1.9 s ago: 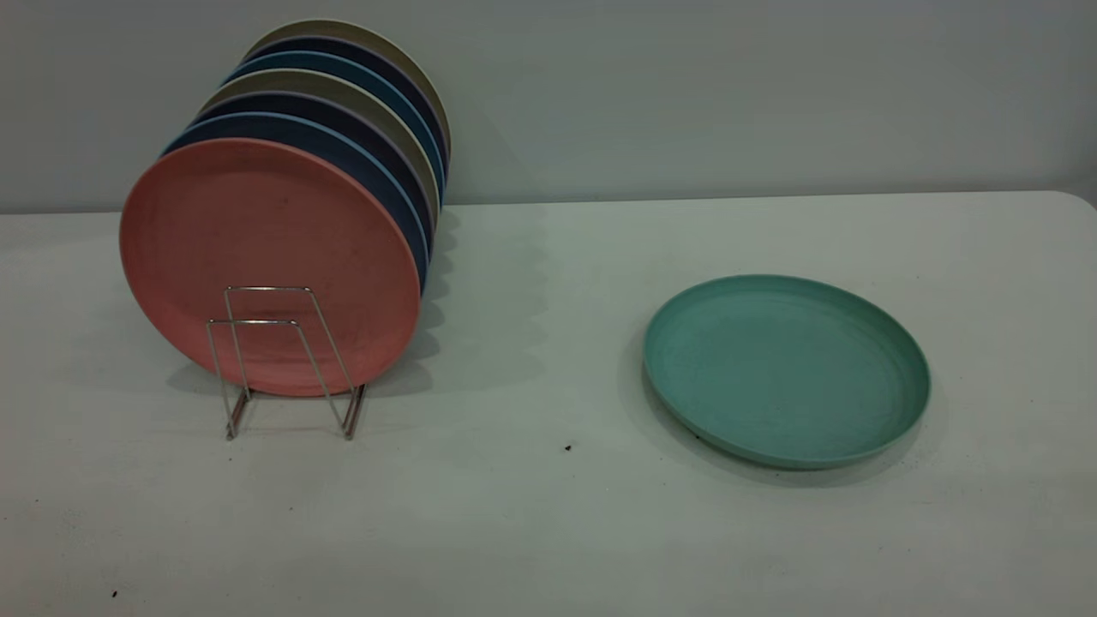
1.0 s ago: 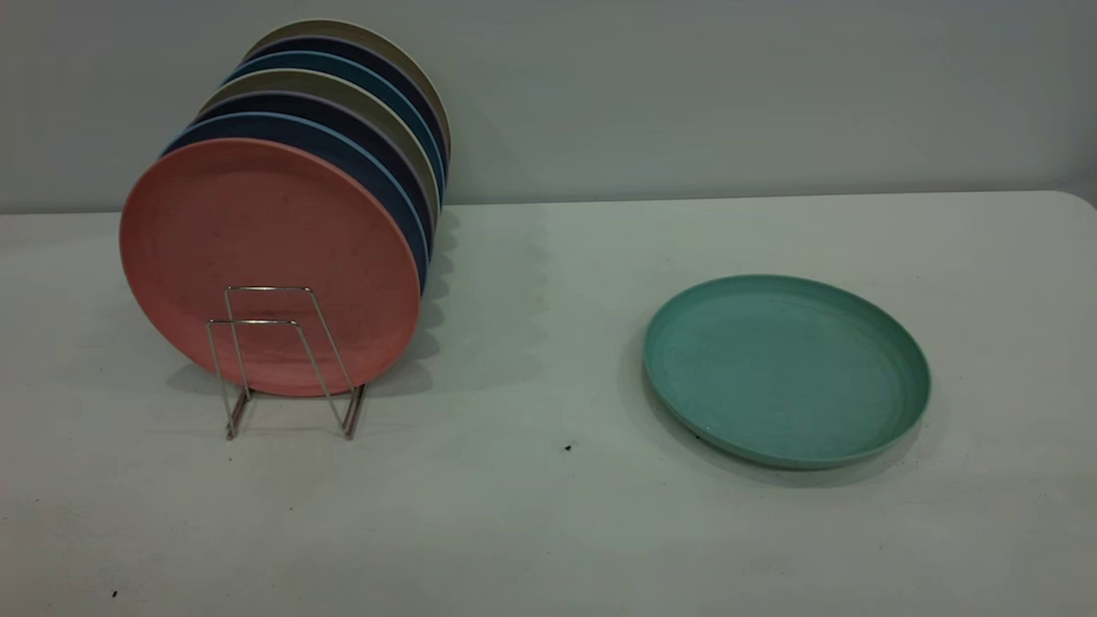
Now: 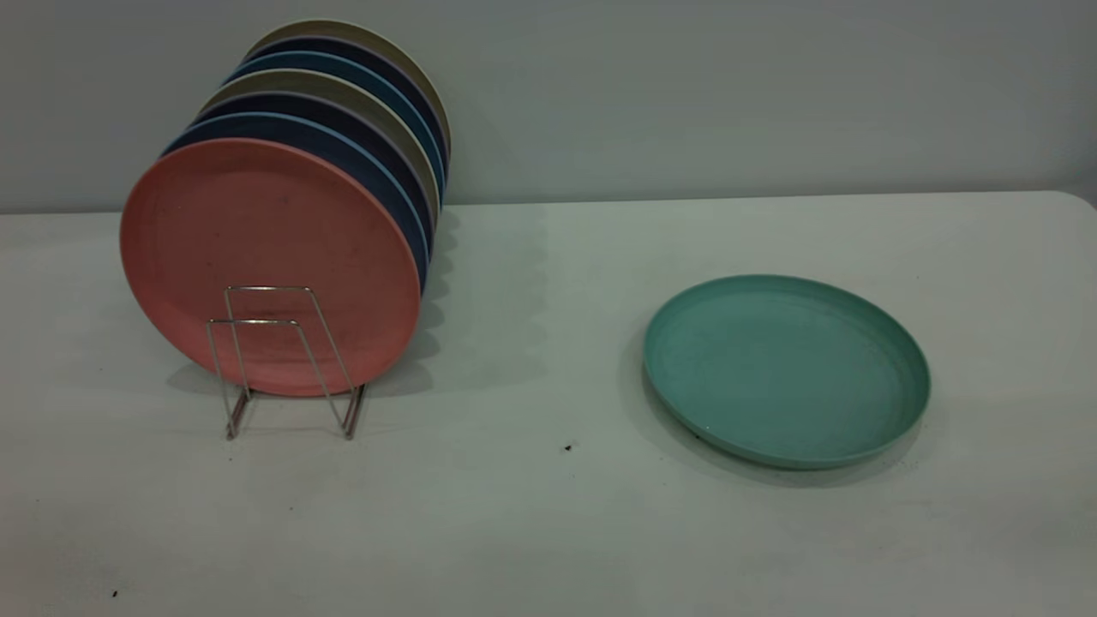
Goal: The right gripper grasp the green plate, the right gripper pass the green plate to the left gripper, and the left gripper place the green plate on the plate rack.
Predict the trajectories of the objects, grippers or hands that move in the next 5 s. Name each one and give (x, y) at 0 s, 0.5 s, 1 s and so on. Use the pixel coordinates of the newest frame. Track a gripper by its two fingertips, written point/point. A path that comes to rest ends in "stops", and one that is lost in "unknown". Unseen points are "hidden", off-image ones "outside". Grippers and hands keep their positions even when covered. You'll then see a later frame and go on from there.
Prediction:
green plate: (787, 370) (787, 370) (787, 370) (787, 370) (787, 370) (785, 370) (743, 356) (661, 345) (607, 319) (567, 272) (527, 225)
robot's left gripper: outside outside (94, 85)/(172, 82) (413, 241)/(482, 240) (445, 275)/(514, 277) (445, 273)/(514, 275) (450, 277)/(520, 277) (473, 301)/(544, 286) (512, 314)/(535, 308) (522, 290)/(534, 287) (485, 193)/(495, 194)
robot's right gripper: outside outside (929, 242)/(1002, 266) (944, 325)/(1009, 353) (904, 347)/(952, 384) (873, 370)/(907, 402) (858, 371)/(860, 372) (784, 360)/(785, 361) (731, 354)/(732, 355) (725, 284)/(743, 313) (854, 6)/(874, 46)

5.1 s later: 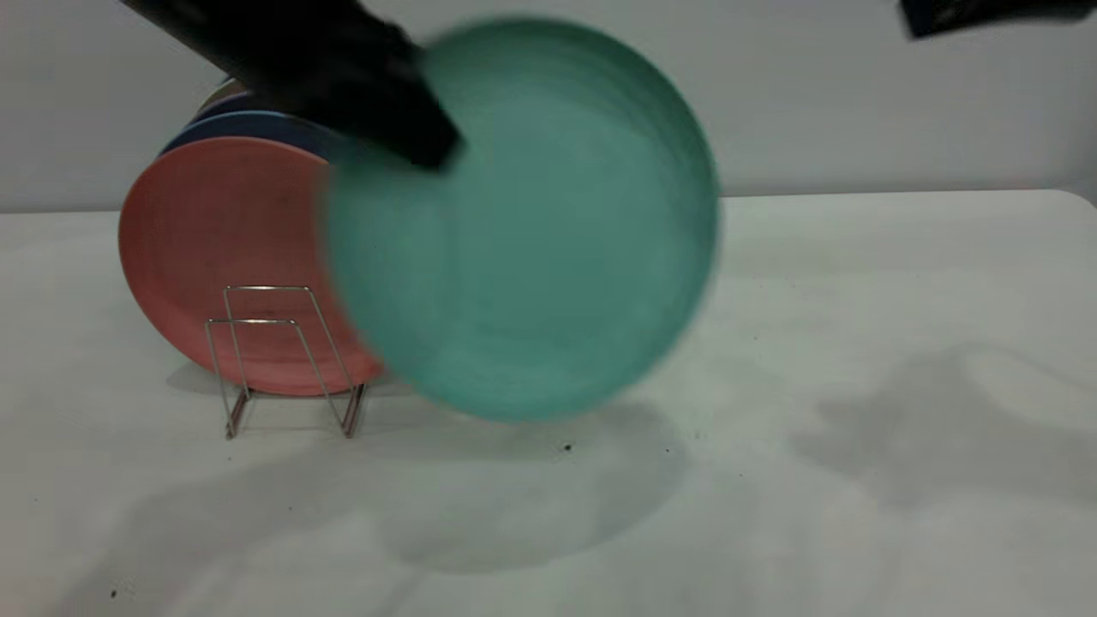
green plate: (521, 218) (203, 113) (146, 111) (158, 156) (165, 150) (186, 178) (226, 249) (282, 289) (310, 286) stops
robot's left gripper: (445, 152)/(454, 154) outside outside (139, 46)/(135, 61) (148, 43)/(145, 58) (163, 75)/(160, 88) (181, 100)/(178, 116) (182, 85)/(177, 134) (182, 84)/(177, 136) outside outside
robot's right gripper: outside/(901, 20) outside outside outside outside outside outside outside outside outside outside

